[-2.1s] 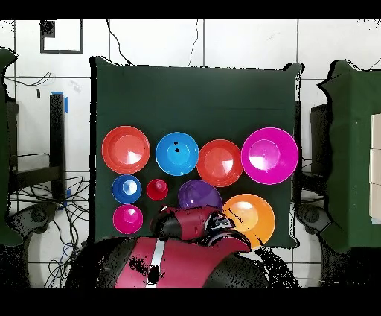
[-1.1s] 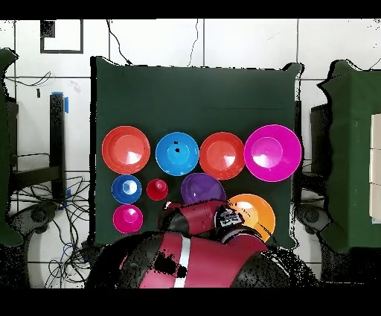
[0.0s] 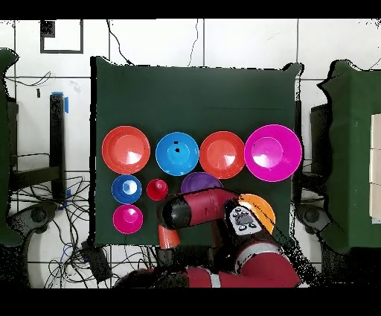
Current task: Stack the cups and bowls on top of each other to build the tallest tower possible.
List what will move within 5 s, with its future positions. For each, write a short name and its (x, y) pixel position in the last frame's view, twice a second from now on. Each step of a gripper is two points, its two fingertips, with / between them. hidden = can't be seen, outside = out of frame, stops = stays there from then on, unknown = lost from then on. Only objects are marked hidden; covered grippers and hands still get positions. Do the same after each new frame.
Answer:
purple bowl: (203, 195) (203, 195) (203, 195) (203, 195) (203, 195) (203, 195) (198, 194) (190, 192) stops
small crimson cup: (157, 190) (157, 190) (157, 190) (157, 190) (157, 190) (157, 190) (157, 190) (157, 190) (151, 195) stops
gripper: (176, 202)/(187, 205) (175, 193)/(185, 197) (172, 190)/(183, 194) (173, 183)/(184, 188) (184, 180)/(193, 187) (195, 178)/(205, 184) (192, 177)/(202, 179) (174, 183)/(184, 179) (155, 183)/(165, 176) (148, 182)/(157, 175) (149, 182)/(158, 175)

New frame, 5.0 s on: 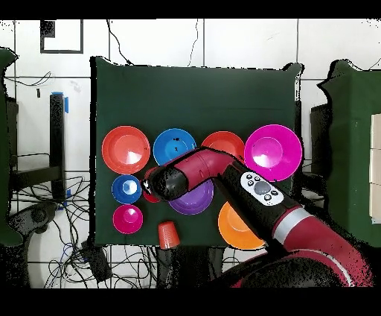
light blue bowl: (175, 150) (175, 150) (175, 150) (175, 150) (175, 150) (175, 150) (175, 150) (171, 151) (166, 150) (162, 151) (169, 150)
gripper: (149, 181)/(159, 175) (152, 178)/(162, 171) (153, 171)/(162, 164) (155, 169)/(165, 162) (157, 160)/(167, 153) (157, 151)/(167, 144) (153, 154)/(163, 148) (141, 158)/(151, 152) (136, 156)/(146, 150) (134, 158)/(144, 152) (131, 162)/(142, 156)

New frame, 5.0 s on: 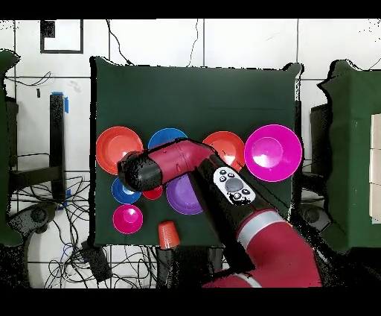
light blue bowl: (169, 150) (169, 150) (169, 150) (169, 150) (170, 150) (171, 149) (166, 145) (159, 142) (153, 141) (151, 141) (156, 141)
gripper: (131, 162)/(142, 156) (127, 162)/(138, 157) (125, 166)/(136, 161) (130, 165)/(141, 160) (136, 149)/(147, 146) (137, 144)/(148, 141) (133, 142)/(144, 139) (128, 145)/(138, 143) (130, 144)/(136, 142) (131, 143)/(132, 142) (131, 142)/(131, 142)

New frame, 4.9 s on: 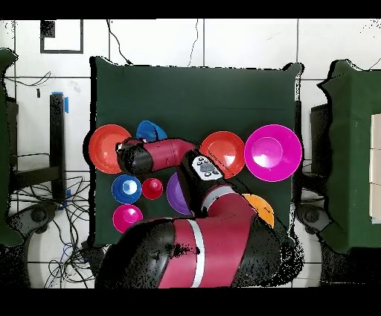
red bowl: (112, 149) (113, 155) (121, 166) (131, 176) (139, 184) (145, 187) (148, 182) (155, 178) (162, 183) (163, 183) (163, 178)
light blue bowl: (152, 141) (172, 141) (170, 147) stops
gripper: (131, 142)/(132, 142) (132, 147)/(132, 147) (145, 160)/(145, 160) (155, 170)/(155, 170) (161, 179)/(161, 179) (165, 179)/(165, 179) (168, 173)/(168, 173) (177, 170)/(177, 170) (183, 175)/(183, 175) (185, 175)/(185, 175) (182, 168)/(182, 168)

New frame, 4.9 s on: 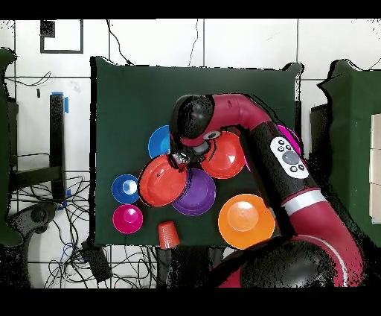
red bowl: (163, 180) (163, 171) (164, 165) (170, 154) (179, 138) (188, 115) (195, 104) (212, 109) (224, 113) (247, 111) (265, 117)
gripper: (183, 171)/(183, 171) (179, 158)/(179, 158) (180, 148)/(180, 148) (185, 141)/(185, 141) (196, 126)/(196, 126) (206, 100)/(206, 100) (207, 86)/(207, 86) (218, 92)/(218, 92) (255, 99)/(255, 99) (275, 97)/(275, 97) (281, 101)/(281, 101)

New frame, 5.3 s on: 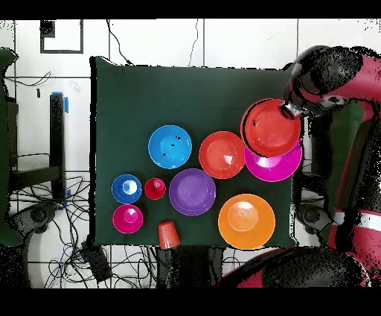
red bowl: (272, 128) (287, 148) (286, 160) (278, 168) (274, 169) (269, 171) (263, 175) (261, 175) (265, 165) (267, 161) (273, 161)
large magenta bowl: (273, 153) (273, 153) (273, 153) (273, 153) (273, 153) (273, 154) (272, 158) (270, 165) stops
gripper: (290, 114)/(290, 114) (306, 136)/(306, 136) (307, 152)/(307, 152) (297, 159)/(297, 159) (293, 160)/(293, 160) (288, 162)/(288, 162) (276, 167)/(276, 167) (274, 164)/(274, 164) (280, 154)/(280, 154) (277, 147)/(278, 146) (272, 148)/(281, 143)

